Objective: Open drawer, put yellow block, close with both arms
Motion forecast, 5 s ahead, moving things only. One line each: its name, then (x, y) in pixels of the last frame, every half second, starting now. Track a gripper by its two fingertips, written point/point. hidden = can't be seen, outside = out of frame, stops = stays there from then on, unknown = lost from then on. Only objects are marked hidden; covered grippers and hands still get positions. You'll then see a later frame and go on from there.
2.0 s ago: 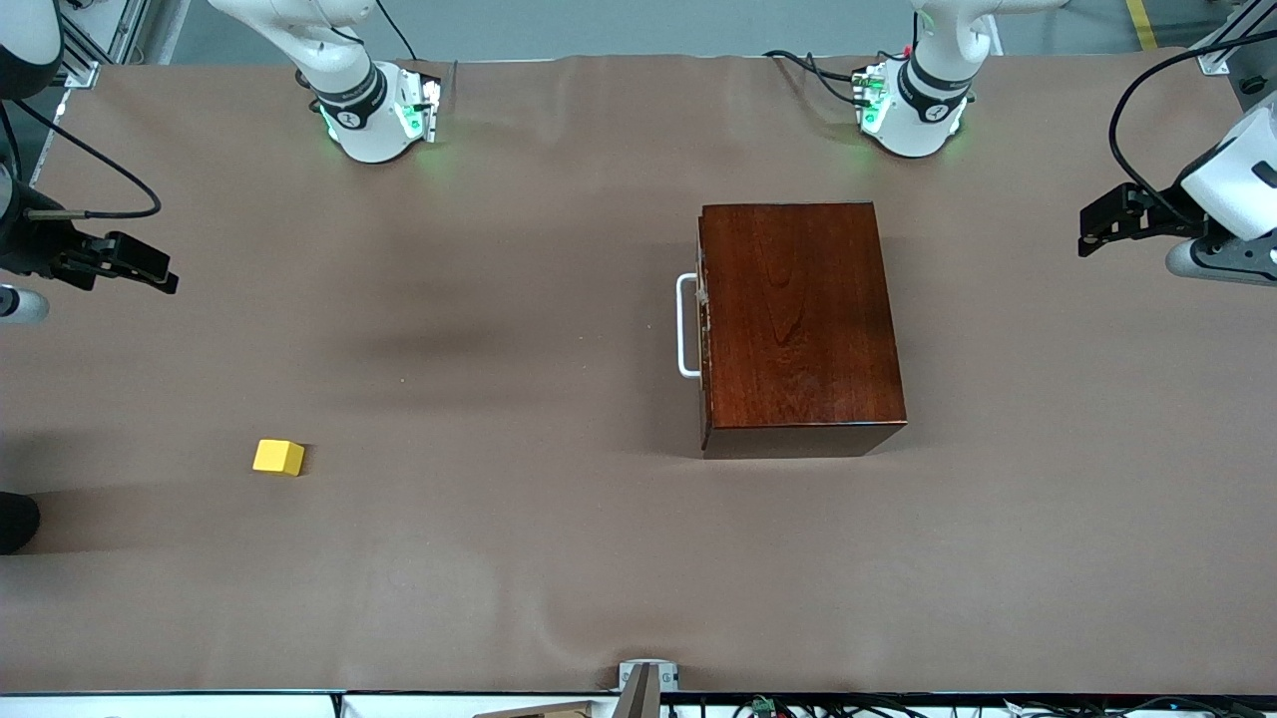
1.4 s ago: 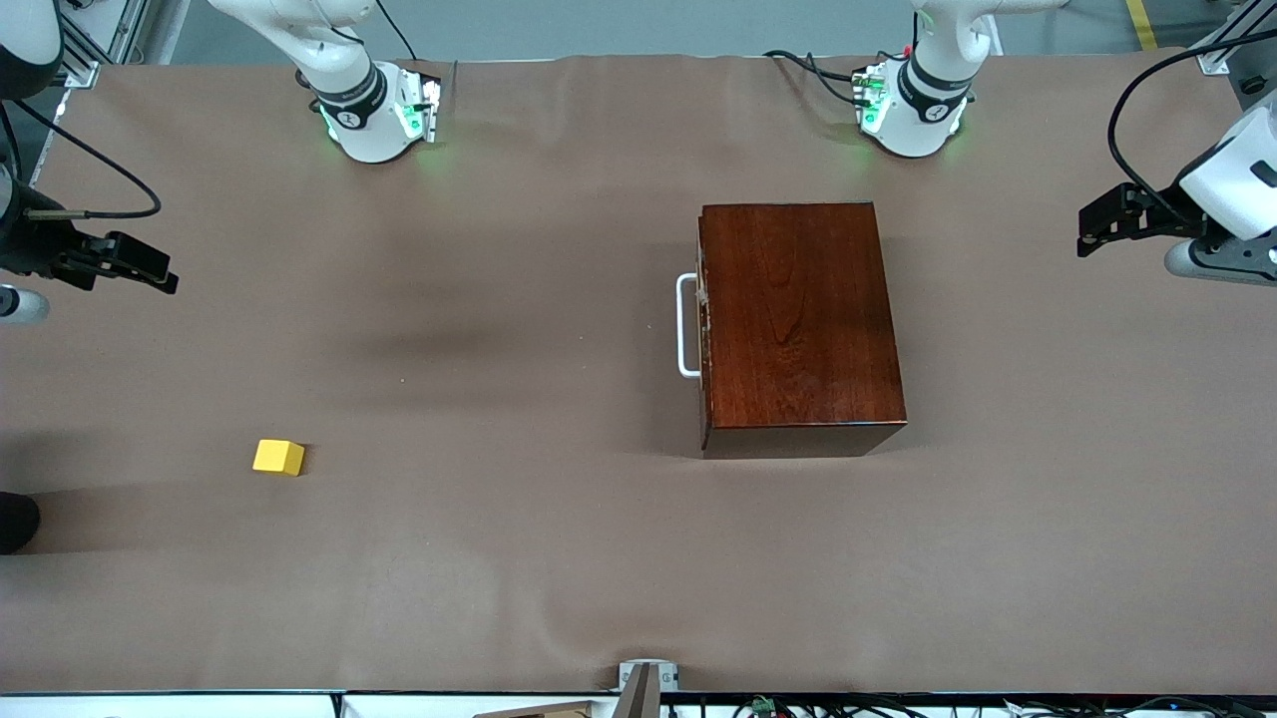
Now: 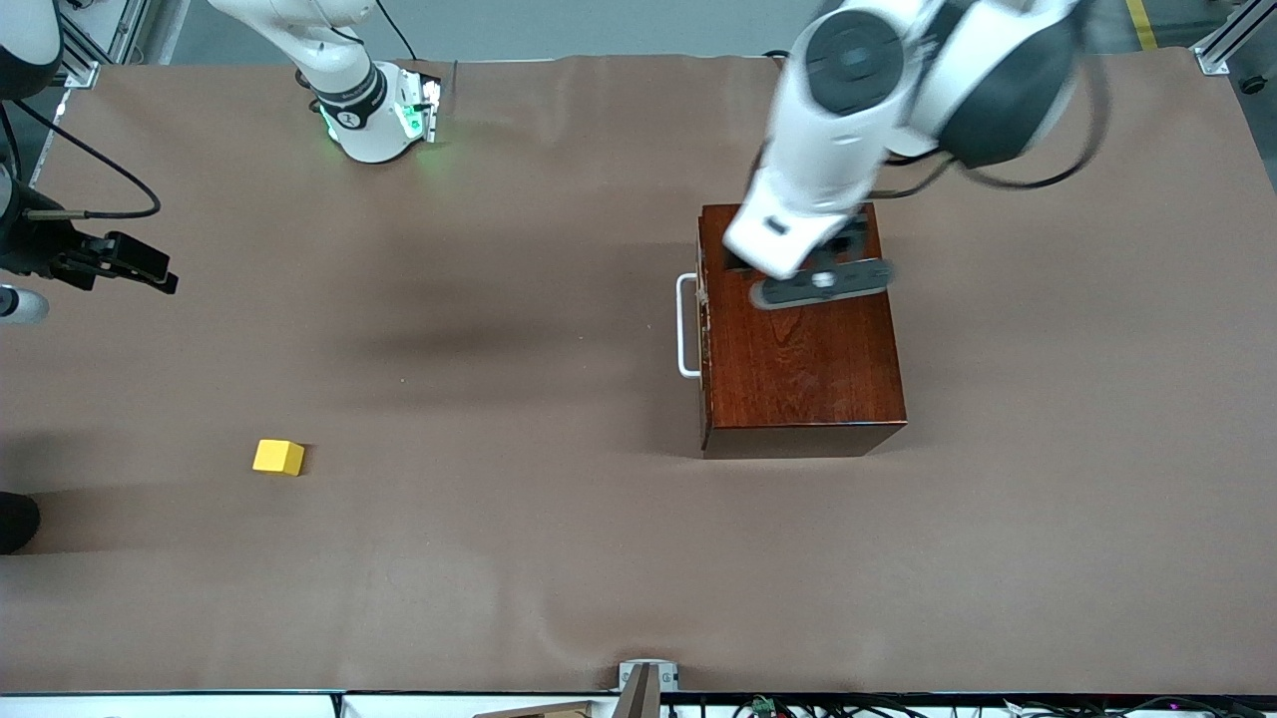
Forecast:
wooden drawer with white handle: (782, 327) (782, 327) (782, 327) (782, 327) (771, 327) (754, 327) (738, 327) (713, 328) (696, 329) (684, 329) (680, 329)
robot's left gripper: (749, 273)/(822, 261) (641, 301)/(704, 290) (620, 316)/(676, 308) (634, 329)/(687, 323) (623, 335)/(676, 331) (594, 329)/(648, 324) (584, 329)/(638, 322) (555, 325)/(610, 321) (540, 322)/(596, 320) (520, 320)/(578, 320) (516, 327)/(578, 326)

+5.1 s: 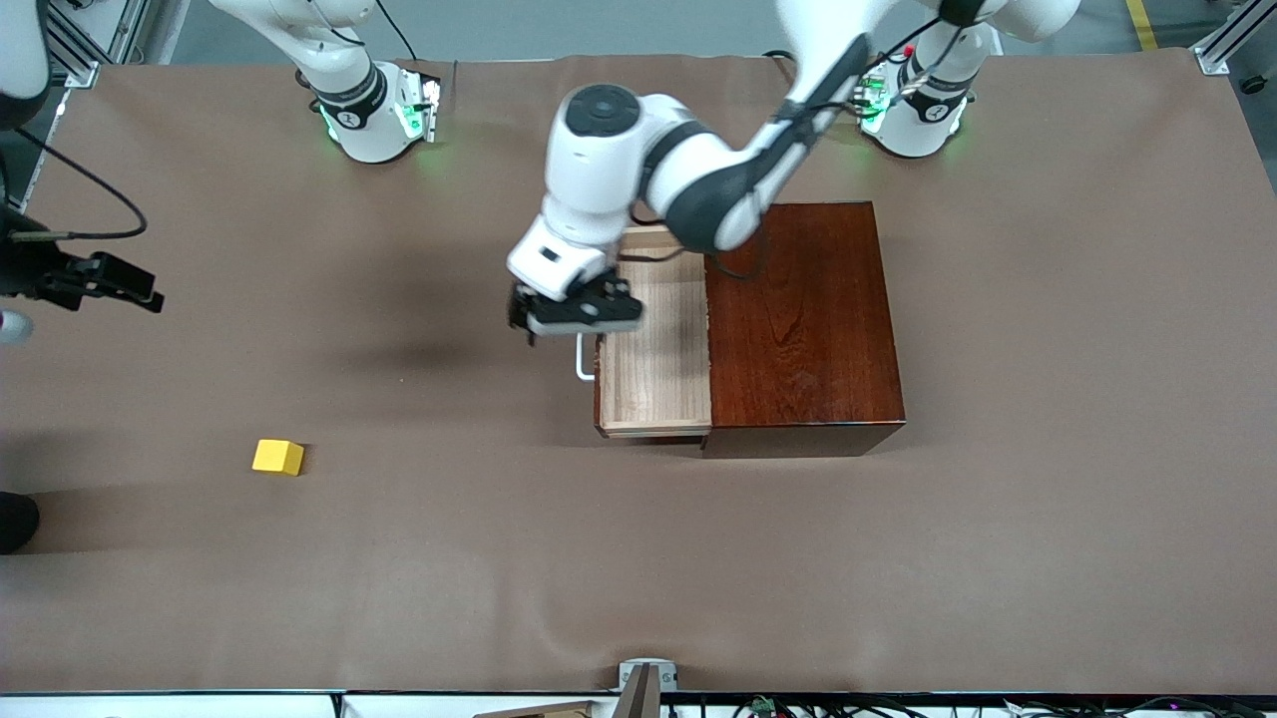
yellow block: (279, 457) (279, 457) (279, 457) (279, 457) (275, 455) (202, 399) (347, 328) (544, 301) (626, 323) (639, 349) (642, 359)
robot's left gripper: (532, 342)/(596, 339) (673, 416)/(738, 395) (762, 439)/(824, 409) (784, 400)/(853, 375) (874, 393)/(954, 387) (1007, 349)/(1092, 356) (1057, 273)/(1144, 275) (1070, 259)/(1156, 259) (1074, 259)/(1159, 258) (1077, 259)/(1163, 257) (1053, 260)/(1138, 260)
robot's right gripper: (82, 304)/(158, 305) (122, 397)/(191, 395) (220, 446)/(274, 444) (245, 459)/(296, 458) (260, 457)/(290, 457) (176, 398)/(215, 395) (300, 322)/(338, 331) (525, 290)/(554, 315) (623, 305)/(642, 334) (627, 339)/(649, 364) (631, 351)/(658, 371)

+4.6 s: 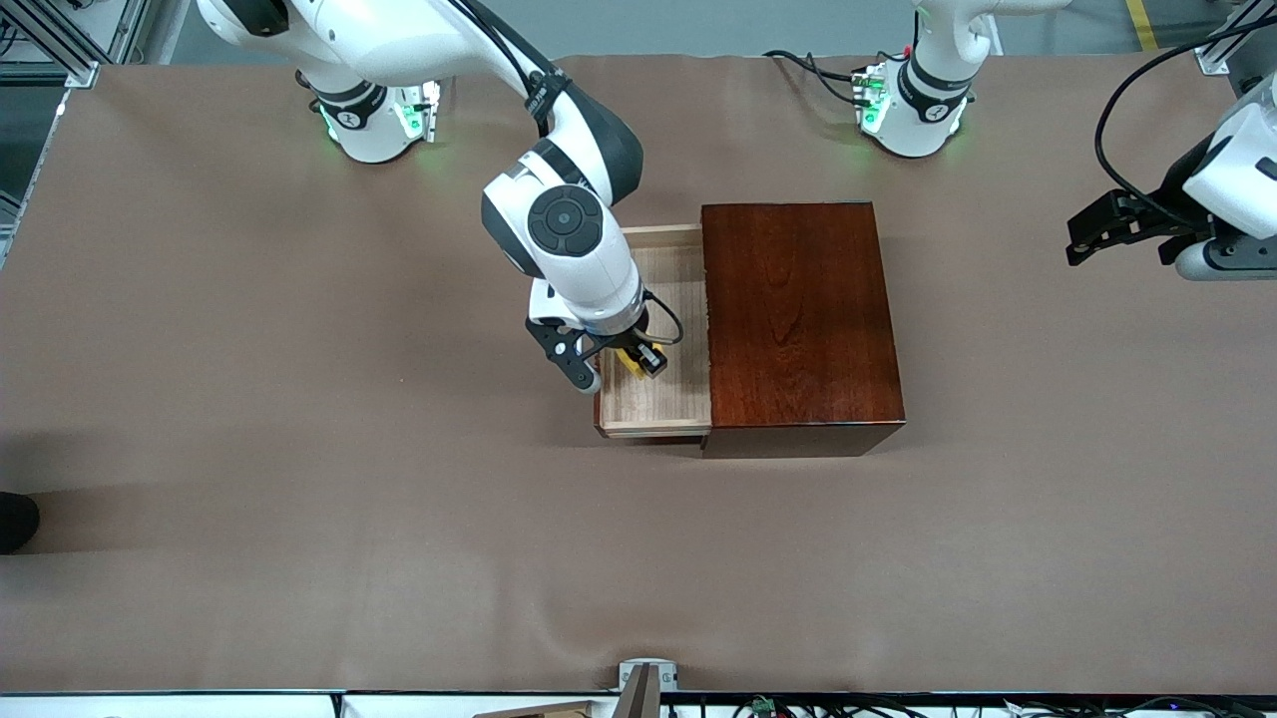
yellow block: (638, 355) (643, 361) (650, 366) (654, 370) stops
robot's left gripper: (1073, 259)/(1159, 257) (1055, 261)/(1139, 261) (1057, 282)/(1135, 265) (1044, 305)/(1114, 279) (1017, 322)/(1074, 286) (866, 333)/(916, 288) (705, 335)/(743, 283) (605, 347)/(620, 291) (579, 358)/(576, 304) (569, 338)/(574, 285) (585, 335)/(590, 282)
robot's right gripper: (627, 342)/(649, 367) (633, 353)/(661, 370) (631, 361)/(664, 370) (636, 366)/(672, 370) (611, 371)/(669, 381) (449, 340)/(515, 356) (203, 311)/(274, 316) (104, 286)/(176, 289) stops

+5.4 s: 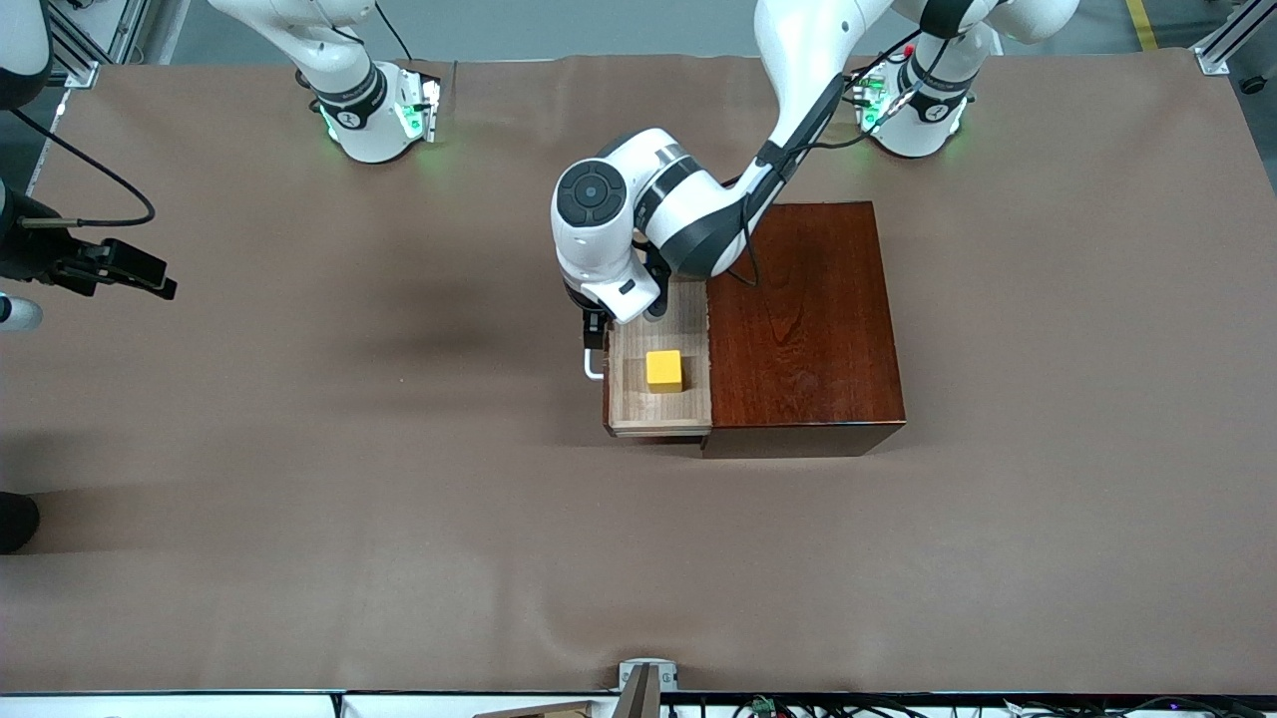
yellow block: (664, 371) (698, 369) hidden hidden hidden hidden hidden hidden hidden hidden hidden
wooden drawer with white handle: (688, 329) (726, 329) (757, 327) (784, 327) stops
robot's left gripper: (595, 337)/(598, 283) (634, 348)/(634, 293) (664, 346)/(661, 291) (700, 343)/(695, 288) (699, 338)/(695, 283) (723, 336)/(720, 274) (872, 409)/(875, 338) (988, 402)/(1007, 332) (1061, 341)/(1105, 285) (1062, 297)/(1130, 267) (1067, 272)/(1147, 265)

